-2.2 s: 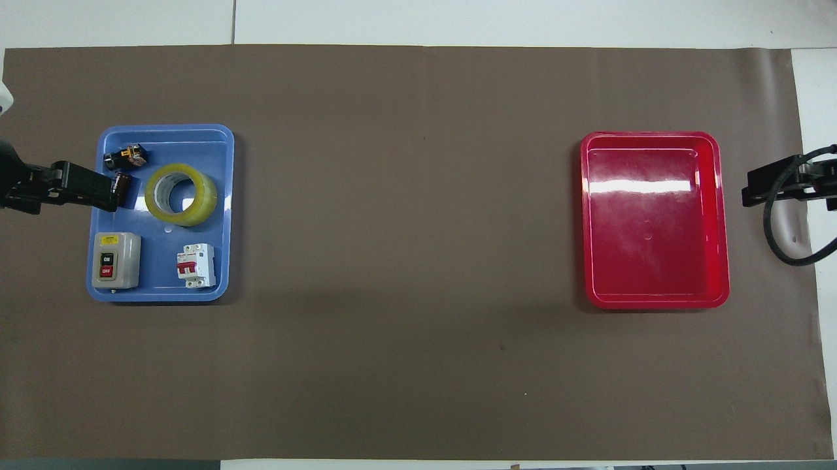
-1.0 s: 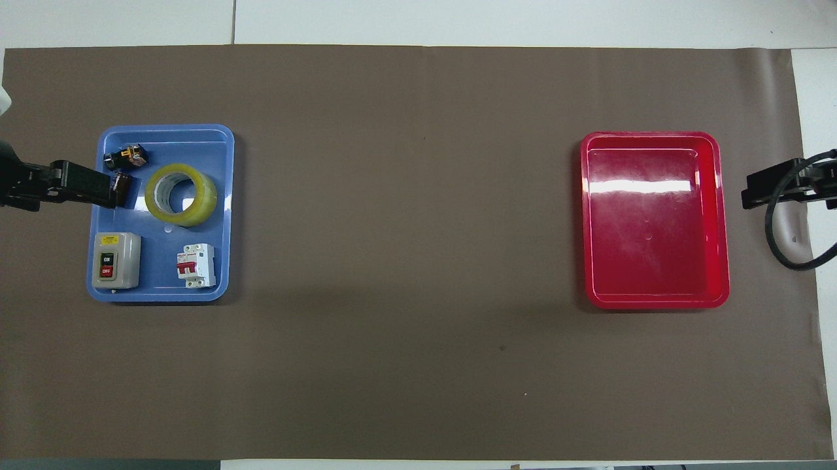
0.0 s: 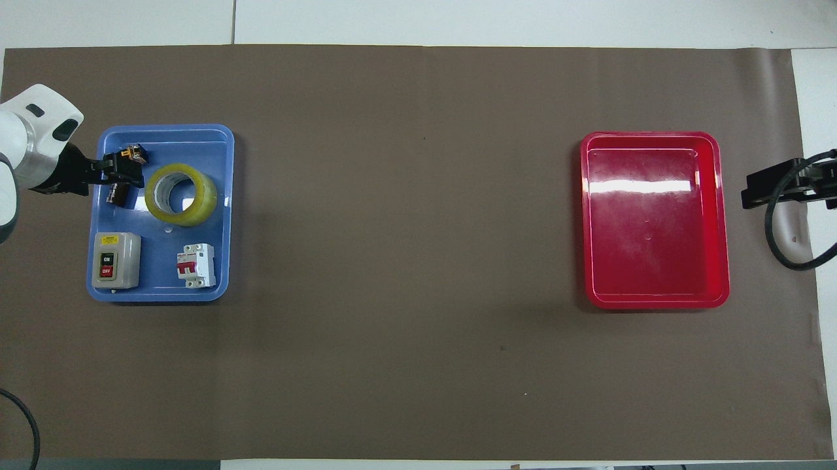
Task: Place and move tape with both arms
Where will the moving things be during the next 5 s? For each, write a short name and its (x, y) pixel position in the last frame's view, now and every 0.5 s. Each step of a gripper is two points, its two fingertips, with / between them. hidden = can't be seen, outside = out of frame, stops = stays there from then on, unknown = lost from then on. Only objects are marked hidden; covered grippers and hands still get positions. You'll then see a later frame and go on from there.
yellow tape roll: (180, 195) (180, 195) (180, 195) (180, 195) (177, 181) (222, 159) (344, 165) (433, 195) (447, 211) (448, 219) (449, 221)
robot's left gripper: (137, 179)/(84, 187) (161, 182)/(120, 191) (165, 189)/(131, 198) (166, 197)/(143, 203) (156, 190)/(145, 193) (177, 159)/(165, 162) (324, 170)/(312, 174) (423, 204)/(413, 209) (429, 211)/(420, 216) (432, 227)/(421, 233) (420, 190)/(378, 215)

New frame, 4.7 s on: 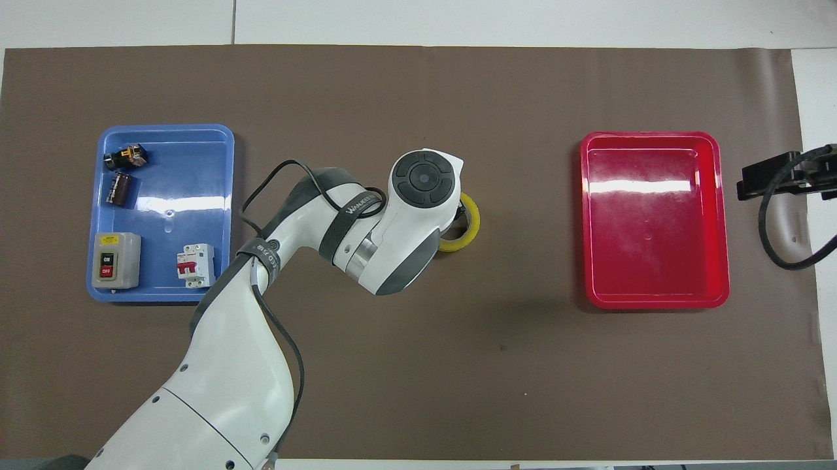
yellow tape roll: (449, 221) (449, 221) (449, 221) (449, 221) (449, 221) (458, 213) (519, 190) (654, 195) (655, 215) (654, 227) (653, 228)
robot's left gripper: (436, 223)/(414, 234) (383, 170)/(338, 199) (203, 170)/(140, 192) (90, 213)/(13, 221) (111, 231)/(38, 238) (114, 229)/(42, 236) (104, 229)/(30, 237) stops
robot's right gripper: (825, 189)/(745, 190) (793, 191)/(715, 196) (572, 209)/(513, 218) (519, 215)/(469, 223) (493, 216)/(450, 226) (481, 216)/(466, 220) (558, 178)/(546, 180) (686, 189)/(675, 192) (683, 214)/(673, 217) (678, 220)/(665, 223) (721, 186)/(667, 196)

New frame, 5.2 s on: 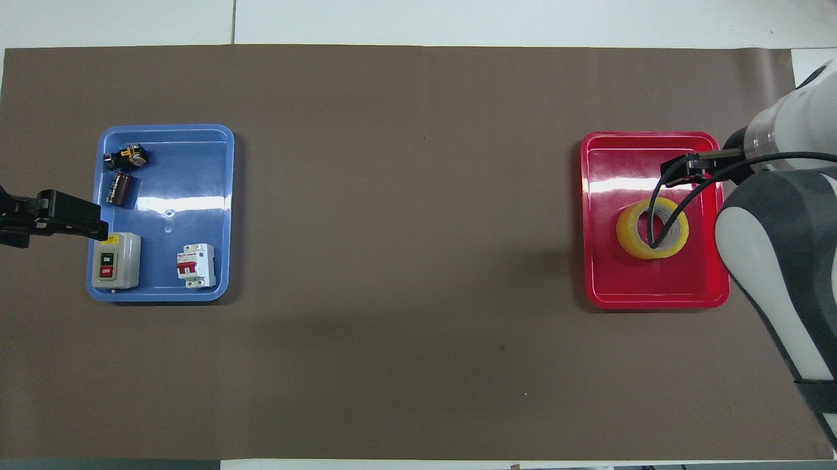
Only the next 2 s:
robot's right gripper: (735, 177)/(670, 180) outside/(764, 201) (827, 208)/(744, 206) stops

